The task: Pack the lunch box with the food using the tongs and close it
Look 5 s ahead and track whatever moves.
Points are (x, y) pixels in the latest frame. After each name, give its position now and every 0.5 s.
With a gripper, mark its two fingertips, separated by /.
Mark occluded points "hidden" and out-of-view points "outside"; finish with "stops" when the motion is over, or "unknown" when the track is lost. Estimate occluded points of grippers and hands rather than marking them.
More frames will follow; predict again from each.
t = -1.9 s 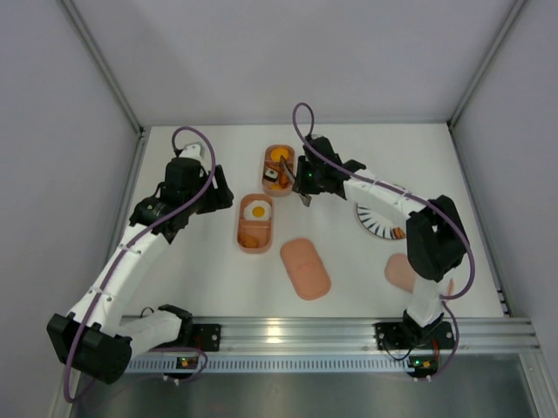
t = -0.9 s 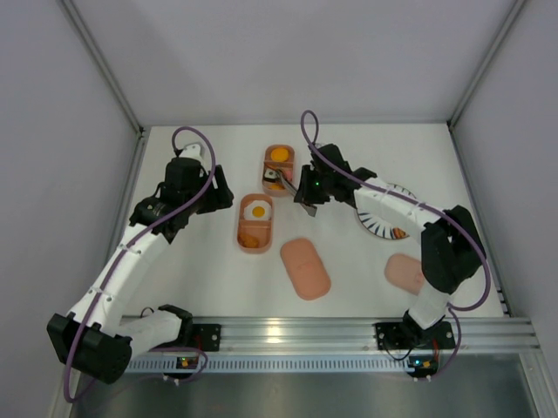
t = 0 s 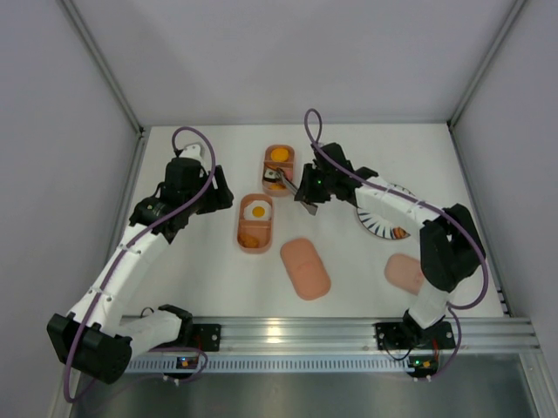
metal tongs: (296, 191) (295, 186) (296, 187) (297, 186) (326, 174) (385, 190) (409, 226) (412, 232) (413, 235) (413, 234) (414, 227)
robot's right gripper: (296, 199)/(301, 199) (296, 194)/(300, 194) (297, 195)/(301, 196) (298, 196)/(302, 196) (303, 183)/(307, 184) (384, 199)/(393, 202) (406, 232)/(419, 237) (410, 238)/(423, 244) (408, 240)/(420, 246) (408, 240)/(416, 244) (410, 234)/(418, 238)

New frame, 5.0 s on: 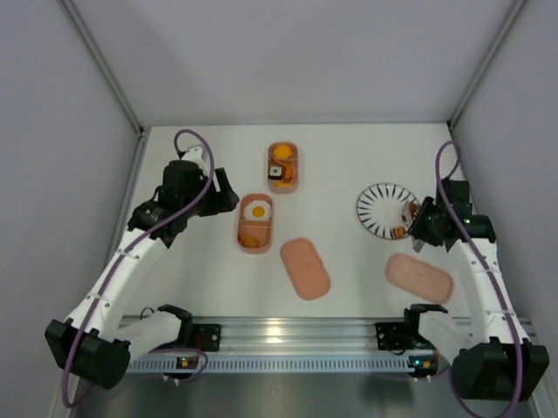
metal tongs: (414, 226) (412, 218) (405, 217) (394, 213) (343, 210) (305, 213) (281, 215) (277, 220) (280, 231) (282, 238) (281, 238)
brown sausage piece: (412, 212) (405, 203) (395, 203) (382, 198) (324, 197) (287, 202) (266, 204) (263, 210) (264, 222) (264, 230) (264, 229)
robot's right gripper: (411, 231)/(418, 235) (408, 224)/(416, 227) (401, 223)/(409, 227) (391, 219)/(398, 222) (341, 218)/(349, 218) (297, 222)/(305, 221) (281, 223)/(288, 222) (277, 230)/(284, 228) (285, 248)/(293, 246) (283, 246)/(291, 245) (280, 248)/(288, 246)

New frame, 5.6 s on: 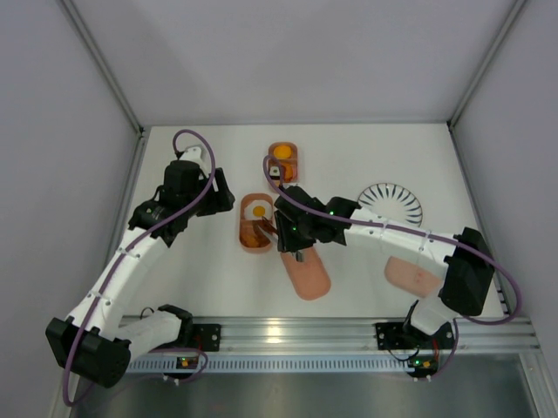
metal tongs: (279, 239) (281, 234) (283, 229) (336, 234) (389, 238) (405, 244) (402, 245) (398, 244) (395, 239) (389, 229) (375, 219)
striped orange salmon piece: hidden hidden hidden hidden (399, 233) (400, 232) (399, 232) (395, 229) (390, 223) (381, 214) (366, 204)
robot's right gripper: (280, 248)/(288, 246) (278, 246)/(287, 243) (282, 238)/(292, 236) (370, 221)/(381, 225) (395, 244)/(408, 250) (400, 250)/(413, 256) (396, 252)/(407, 256) (393, 250)/(402, 254) (392, 250)/(400, 253) (388, 235)/(395, 238) (375, 225)/(382, 227)

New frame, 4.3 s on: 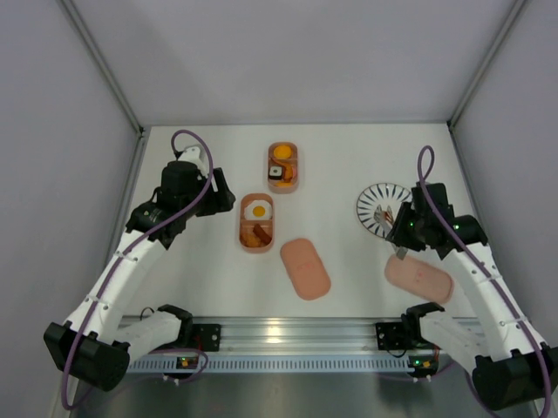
metal tongs: (392, 233) (382, 222) (349, 216) (309, 212) (270, 207) (268, 209) (267, 210) (266, 212) (331, 175) stops
striped orange salmon piece: (385, 217) (373, 207) (339, 202) (299, 199) (258, 196) (255, 200) (253, 203) (251, 207) stops
robot's right gripper: (390, 238)/(397, 241) (379, 228)/(387, 230) (355, 221)/(363, 222) (296, 218)/(304, 218) (268, 216)/(276, 215) (266, 217)/(274, 216) (267, 221)/(275, 221) (265, 221)/(276, 220) (330, 180)/(341, 183) (321, 174)/(331, 177) (324, 183)/(337, 187)

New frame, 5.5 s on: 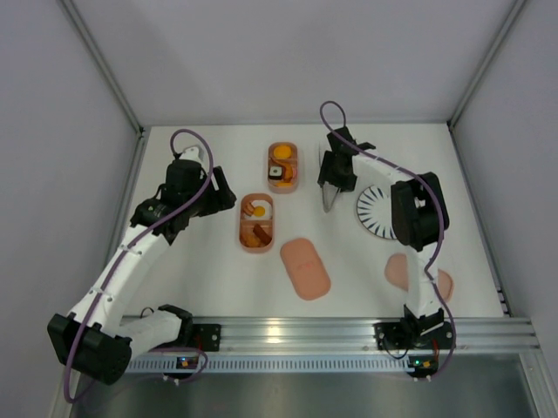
robot's left gripper: (211, 203)/(234, 197) (211, 203)/(235, 197) (213, 205)/(237, 199) (213, 205)/(237, 200) (210, 207)/(234, 201) (217, 220)/(240, 215) (251, 242)/(273, 243) (279, 263)/(299, 274) (298, 278)/(316, 297) (305, 283)/(318, 302) (309, 280)/(322, 299)
robot's right gripper: (323, 187)/(340, 191) (326, 190)/(346, 194) (322, 254)/(340, 253) (323, 271)/(339, 269) (319, 271)/(325, 271) (325, 270)/(326, 270) (327, 265)/(328, 265) stops

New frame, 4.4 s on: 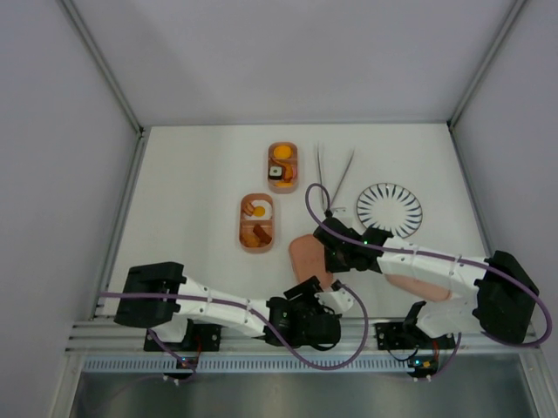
pink lunch box lid: (311, 262) (311, 262) (310, 262) (310, 260) (311, 257) (312, 251) (297, 234) (279, 215) (269, 198) (265, 172) (257, 169)
robot's left gripper: (303, 286)/(317, 305) (309, 281)/(321, 301) (309, 278)/(320, 295) (312, 280)/(314, 283) (315, 277)/(317, 281) (316, 272)/(318, 276) (307, 258)/(310, 261) (279, 223)/(283, 225) (261, 200)/(264, 201) (249, 174)/(252, 174) (243, 170)/(246, 170)
robot's right gripper: (329, 265)/(329, 265) (329, 265)/(329, 265) (328, 262)/(328, 262) (326, 259)/(327, 259) (330, 254)/(333, 254) (333, 220)/(342, 220) (341, 202)/(351, 203) (350, 200)/(360, 201) (351, 203)/(361, 204) (354, 207)/(364, 208) (344, 212)/(354, 212)

